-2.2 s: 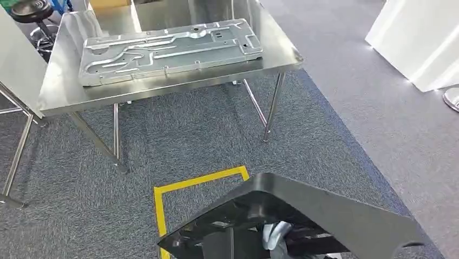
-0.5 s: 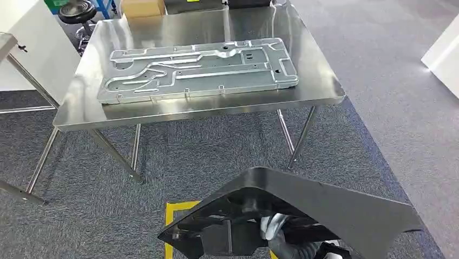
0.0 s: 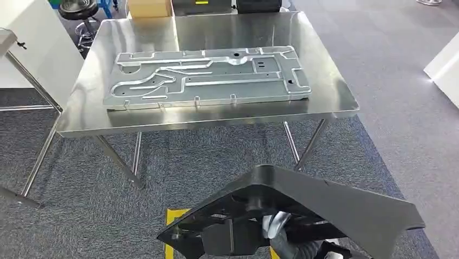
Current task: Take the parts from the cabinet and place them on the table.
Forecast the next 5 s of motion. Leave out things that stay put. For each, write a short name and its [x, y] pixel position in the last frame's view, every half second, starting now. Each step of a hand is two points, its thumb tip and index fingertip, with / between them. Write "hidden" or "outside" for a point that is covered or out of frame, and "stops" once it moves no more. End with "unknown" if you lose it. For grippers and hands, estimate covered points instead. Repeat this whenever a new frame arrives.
black plastic bracket: [293, 218] [307, 224] [319, 232] [324, 234] [334, 191] [347, 95] [324, 59] [284, 68] [240, 99] [239, 125] [239, 128]
right robot hand: [285, 214]/[268, 212] [299, 225]/[280, 215] [310, 237]/[280, 206] [321, 240]/[285, 202] [346, 199]/[311, 172] [366, 101]/[351, 103] [319, 56]/[329, 54] [253, 66]/[254, 52] [201, 109]/[200, 96] [200, 133]/[205, 116] [199, 133]/[200, 109]

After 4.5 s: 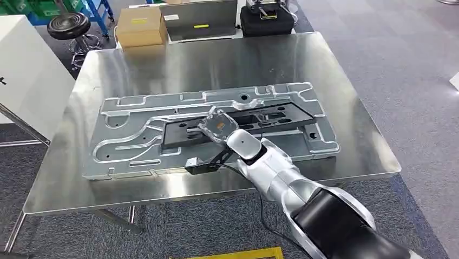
black plastic bracket: [239, 125] [239, 128] [239, 132] [250, 134] [253, 136] [248, 130] [242, 119] [242, 108] [232, 93] [245, 79] [256, 67]
right robot hand: [200, 133]/[205, 116] [199, 133]/[200, 109] [199, 134]/[195, 102] [231, 116]/[238, 70] [340, 151]/[374, 110] [389, 205]/[426, 176] [373, 245]/[397, 225] outside outside outside outside

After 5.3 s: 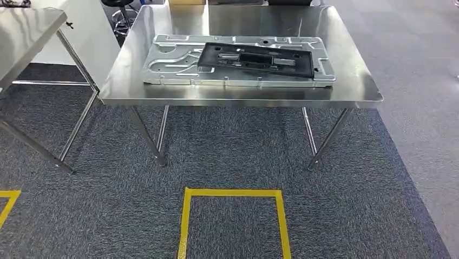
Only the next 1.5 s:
black plastic bracket: [256, 59] [260, 49] [255, 38] [260, 36]

